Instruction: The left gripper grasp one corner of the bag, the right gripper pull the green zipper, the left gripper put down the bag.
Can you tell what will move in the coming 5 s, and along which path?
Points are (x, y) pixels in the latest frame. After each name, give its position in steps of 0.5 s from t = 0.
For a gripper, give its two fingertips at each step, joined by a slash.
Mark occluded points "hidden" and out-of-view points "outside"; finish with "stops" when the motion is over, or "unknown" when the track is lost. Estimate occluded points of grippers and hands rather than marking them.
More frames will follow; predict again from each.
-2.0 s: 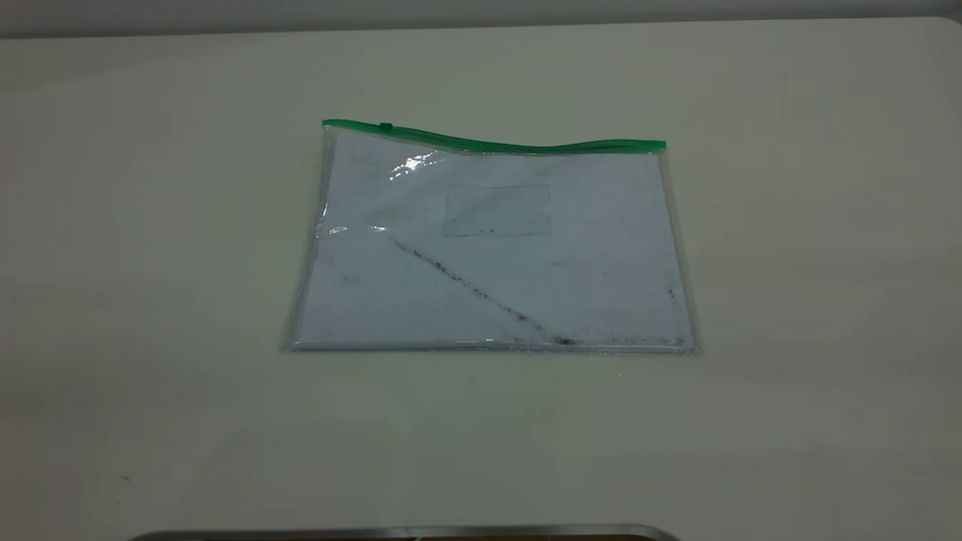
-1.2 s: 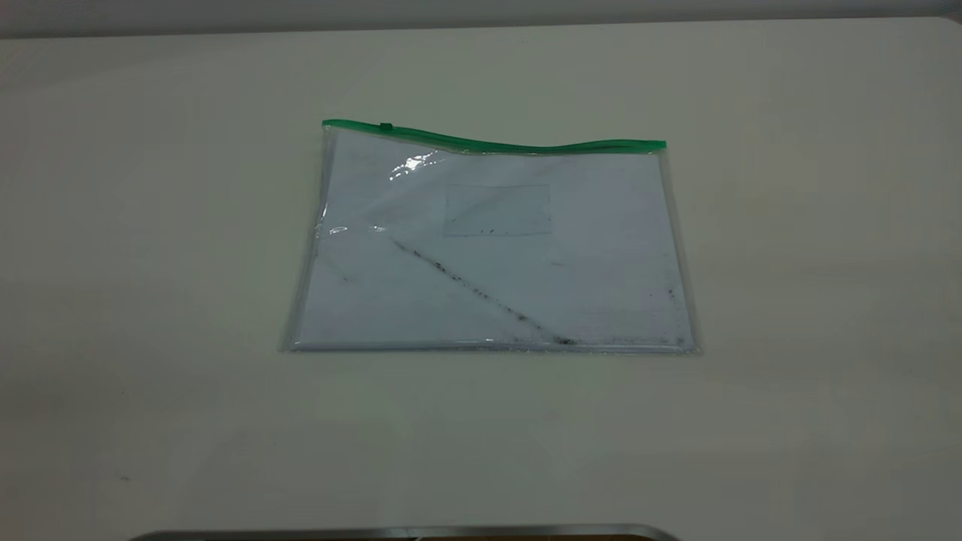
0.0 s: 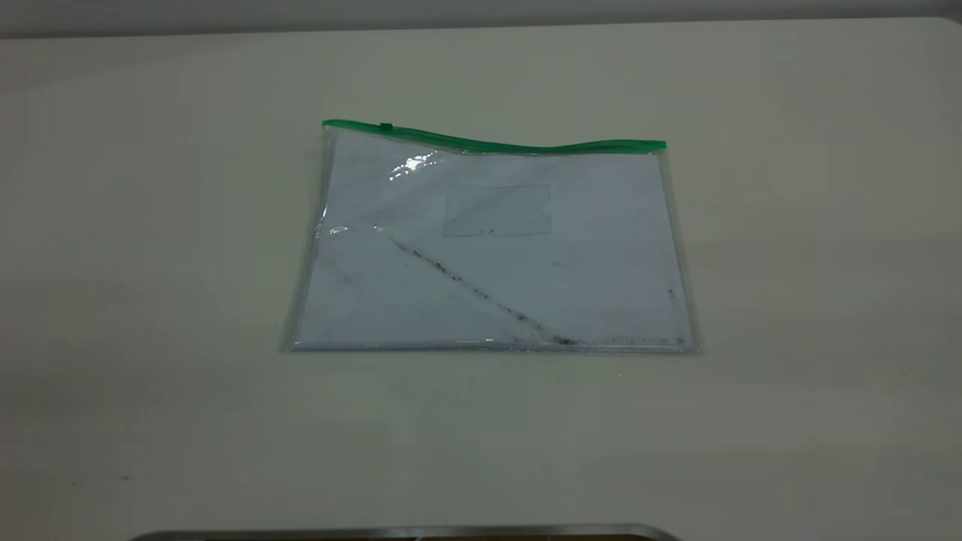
clear document bag with green zipper: (493, 246) (493, 246) (493, 246) (493, 246) (493, 246) (493, 246) (492, 245) (486, 235) (485, 213) (492, 217) (495, 222)
robot's left gripper: outside outside outside (40, 72)/(113, 69) (228, 116)/(271, 105) (308, 163)/(344, 150) (350, 179)/(379, 172) (369, 153)/(371, 154) (379, 110)/(380, 115) (390, 113)/(391, 119) (394, 114)/(394, 120)
robot's right gripper: outside outside (772, 58)/(806, 51) (529, 44)/(571, 33) (476, 41)/(513, 39) (476, 40)/(513, 38) (476, 40)/(513, 38) (466, 41)/(500, 37) (422, 21)/(451, 14) (397, 61)/(421, 47) (402, 72)/(421, 61)

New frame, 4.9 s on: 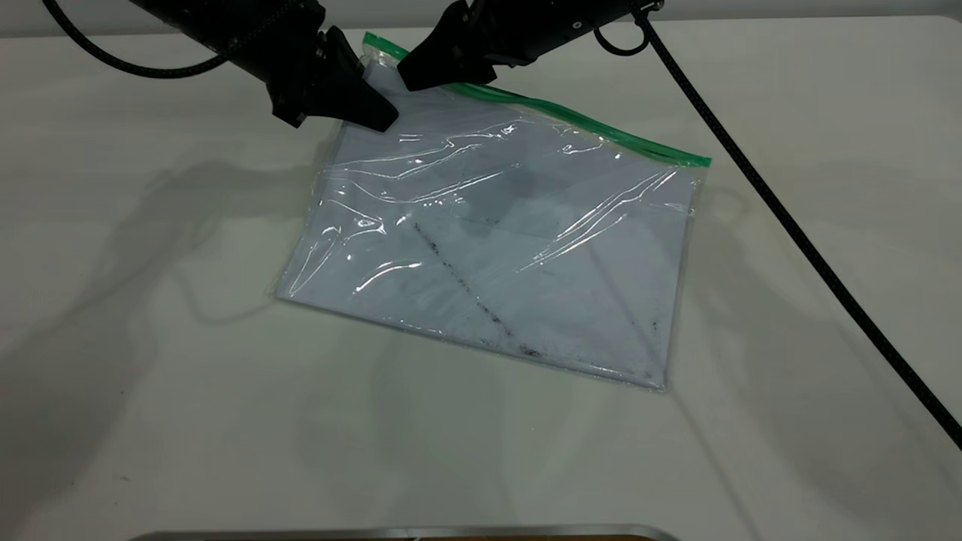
clear document bag with green zipper: (496, 221) (491, 226) (464, 222) (428, 213) (412, 192) (402, 167) (402, 154) (421, 183) (460, 230) (458, 245) (458, 245)
robot's left gripper: (394, 114)/(394, 120) (393, 115)/(394, 121) (374, 88)/(375, 90) (358, 66)/(358, 68) (356, 30)/(357, 32) (336, 7)/(337, 9) outside/(337, 2) (336, 14)/(337, 15) (372, 59)/(389, 59) outside outside
robot's right gripper: (402, 73)/(423, 60) (413, 72)/(415, 71) (421, 63)/(422, 61) (430, 68)/(431, 66) (467, 75)/(469, 74) (557, 122)/(559, 120) (619, 149)/(622, 147) (622, 103)/(640, 93) outside outside outside

